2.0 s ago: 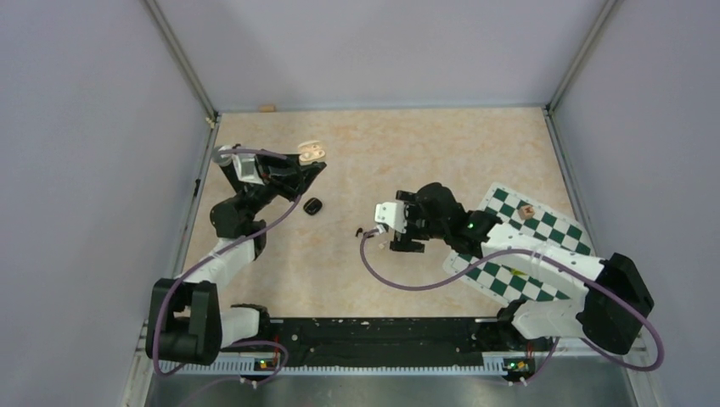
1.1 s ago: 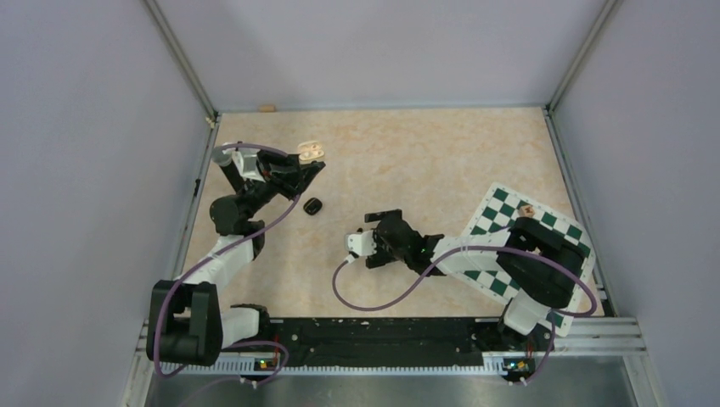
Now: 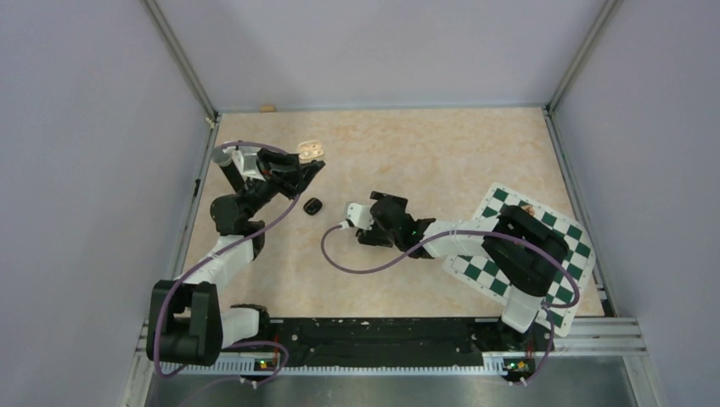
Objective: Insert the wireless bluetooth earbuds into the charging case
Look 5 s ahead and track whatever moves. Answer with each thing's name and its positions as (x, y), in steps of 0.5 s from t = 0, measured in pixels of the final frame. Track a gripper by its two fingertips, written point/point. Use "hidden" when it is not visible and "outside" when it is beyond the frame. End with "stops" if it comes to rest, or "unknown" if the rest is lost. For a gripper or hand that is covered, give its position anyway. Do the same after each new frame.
cream charging case: (312, 151) (312, 151) (312, 151) (312, 151) (312, 151) (312, 151) (313, 151) (336, 165) (354, 177) hidden hidden
robot's left gripper: (319, 154)/(322, 160) (319, 154)/(323, 160) (319, 154)/(323, 160) (319, 154)/(323, 160) (319, 154)/(323, 160) (319, 154)/(323, 160) (320, 154)/(324, 160) (344, 169)/(347, 174) (367, 188)/(369, 194) (374, 198)/(375, 205) (375, 200)/(375, 206)
robot's right gripper: (381, 228)/(389, 199) (381, 212)/(393, 189) (390, 218)/(397, 207) (382, 230)/(388, 221) (383, 229)/(386, 224) (384, 228)/(386, 225) (386, 224)/(387, 222) (398, 157)/(400, 153) (385, 172)/(386, 167) (379, 189)/(380, 184) (377, 191)/(378, 187)

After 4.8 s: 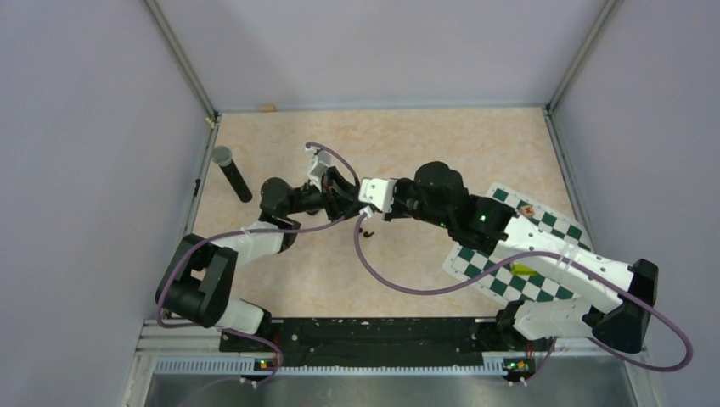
cream charging case: hidden hidden hidden hidden (362, 189) (357, 183) (346, 173) (343, 172) (342, 174) (346, 181) (351, 189)
robot's left gripper: (375, 199)/(375, 206) (375, 200)/(375, 206) (375, 200)/(375, 206) (374, 198)/(374, 205) (373, 196)/(373, 203) (365, 189)/(365, 196) (350, 173)/(353, 180) (351, 175)/(353, 182) (352, 177)/(354, 184) (355, 184)/(357, 192) (359, 193)/(360, 201)
robot's right gripper: (378, 190)/(379, 185) (377, 192)/(377, 188) (376, 192)/(377, 188) (374, 192)/(376, 185) (368, 192)/(375, 170) (376, 179)/(395, 144) (362, 170)/(385, 139) (352, 173)/(376, 142) (348, 166)/(374, 138) (350, 167)/(375, 135) (366, 180)/(385, 141)

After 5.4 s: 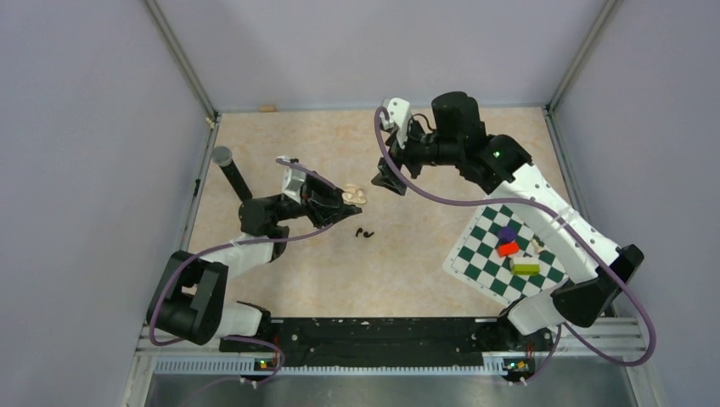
cream charging case: (354, 196) (357, 198) (357, 201) (357, 202) (357, 203) (358, 203) (360, 202) (365, 200) (366, 200) (372, 193) (392, 177)
robot's left gripper: (362, 199)/(362, 208) (363, 202)/(362, 211) (364, 205)/(363, 214) (365, 207)/(364, 215) (365, 207)/(364, 216) (365, 208)/(364, 216) (365, 207)/(365, 216) (371, 204)/(370, 211) (372, 204)/(372, 212) (375, 201)/(375, 209) (395, 185)/(397, 187)
robot's right gripper: (372, 181)/(385, 145) (368, 192)/(378, 158) (365, 195)/(374, 163) (366, 196)/(372, 163) (362, 194)/(366, 160) (361, 200)/(363, 166) (374, 180)/(387, 140) (378, 171)/(403, 140) (371, 195)/(386, 159) (395, 151)/(427, 121) (478, 128)/(523, 122)

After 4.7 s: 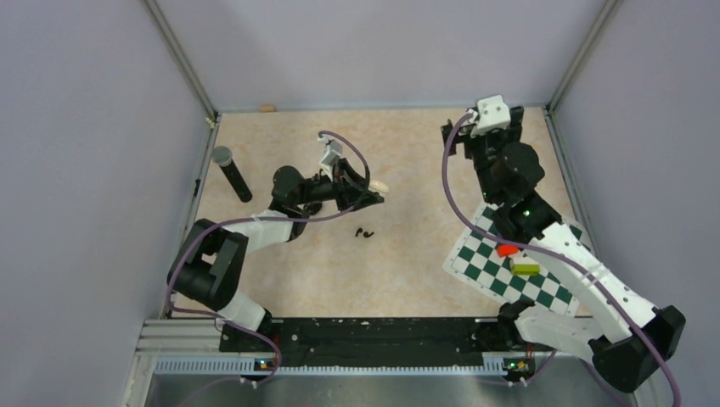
cream charging case: (379, 187) (402, 178) (425, 191) (437, 196) stops
robot's left gripper: (384, 192)/(384, 198) (407, 183)/(410, 182) (426, 199)/(432, 198) (436, 202)/(441, 201) (435, 204)/(450, 201) (411, 202)/(431, 200) (329, 156)/(355, 165) (291, 194)/(318, 205) (286, 202)/(311, 215) (274, 197)/(301, 209) (297, 200)/(318, 215)
robot's right gripper: (450, 119)/(494, 107) (483, 123)/(529, 118) (482, 127)/(527, 121) (481, 128)/(526, 122) (481, 128)/(526, 122) (479, 128)/(525, 121) (473, 130)/(518, 121) stops

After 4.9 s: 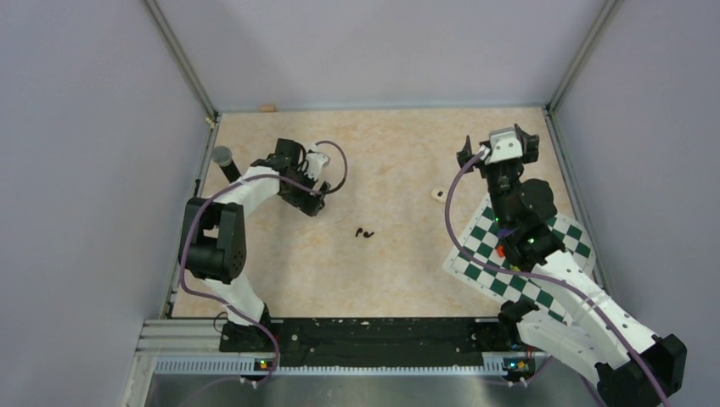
black charging case: (315, 206) (315, 207) (317, 206) (331, 200) (366, 184) (372, 189) (378, 194) (382, 199) (382, 199) (381, 199) (389, 194)
robot's left gripper: (294, 199)/(316, 213) (304, 200)/(321, 216) (310, 202)/(323, 215) (316, 203)/(325, 213) (360, 178)/(366, 195) (375, 191)/(380, 209) (375, 192)/(380, 210) (376, 194)/(381, 212) (375, 194)/(381, 212) (375, 189)/(384, 218) (377, 185)/(381, 209)
robot's right gripper: (470, 135)/(514, 124) (469, 135)/(513, 124) (468, 135)/(513, 124) (445, 140)/(485, 124) (401, 148)/(423, 140) (389, 182)/(397, 178) (381, 195)/(387, 192) (378, 198)/(383, 197) (378, 199)/(382, 199) (379, 200)/(381, 200) (390, 195)/(391, 192)

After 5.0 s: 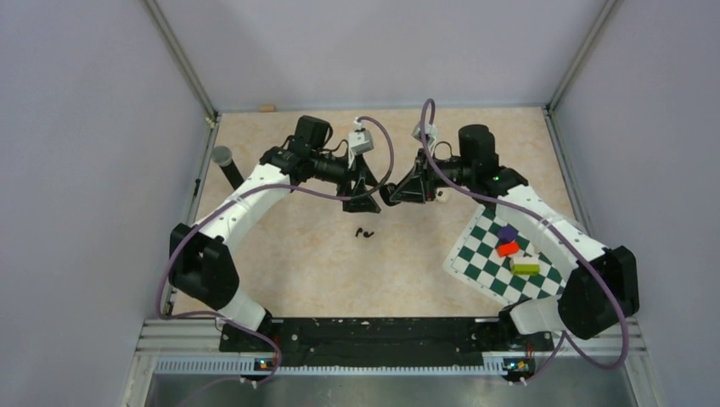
black charging case: (389, 193) (394, 194) (397, 196) (399, 197) (400, 199) (401, 200) (401, 200) (402, 202) (404, 199) (380, 189) (317, 165)
robot's left gripper: (378, 186)/(381, 210) (396, 200)/(392, 218) (399, 205)/(396, 219) (399, 206)/(397, 217) (399, 207)/(398, 216) (399, 207)/(399, 213) (400, 206)/(400, 211) (401, 209)/(400, 214) (400, 210)/(399, 216) (388, 197)/(387, 203) (313, 175)/(315, 181)
robot's right gripper: (391, 195)/(392, 192) (397, 191)/(398, 187) (397, 197)/(397, 194) (398, 197)/(398, 194) (400, 200)/(400, 197) (400, 200)/(400, 197) (401, 200)/(401, 197) (403, 203)/(404, 190) (409, 193)/(415, 176) (420, 179)/(433, 149) (383, 193)/(399, 179)

